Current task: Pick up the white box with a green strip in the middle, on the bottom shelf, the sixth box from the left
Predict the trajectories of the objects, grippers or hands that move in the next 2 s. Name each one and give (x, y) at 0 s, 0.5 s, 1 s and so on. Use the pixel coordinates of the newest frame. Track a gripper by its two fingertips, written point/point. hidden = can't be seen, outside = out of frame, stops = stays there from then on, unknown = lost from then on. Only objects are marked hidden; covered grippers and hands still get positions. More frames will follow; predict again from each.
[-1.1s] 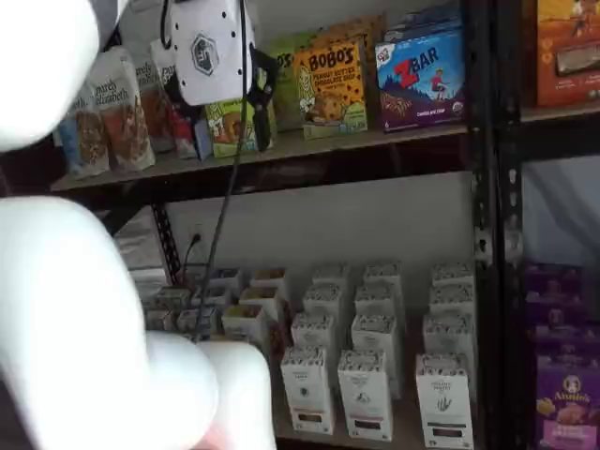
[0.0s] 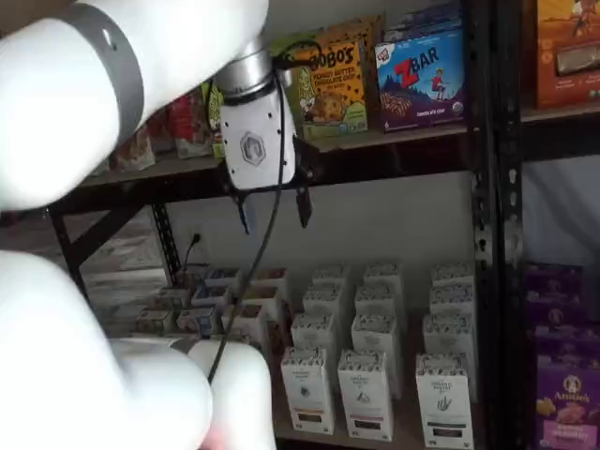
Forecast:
gripper: (255, 226)/(306, 220) (280, 278)/(328, 275) (295, 321)/(340, 320) (305, 357)/(349, 357) (309, 379)/(352, 380)

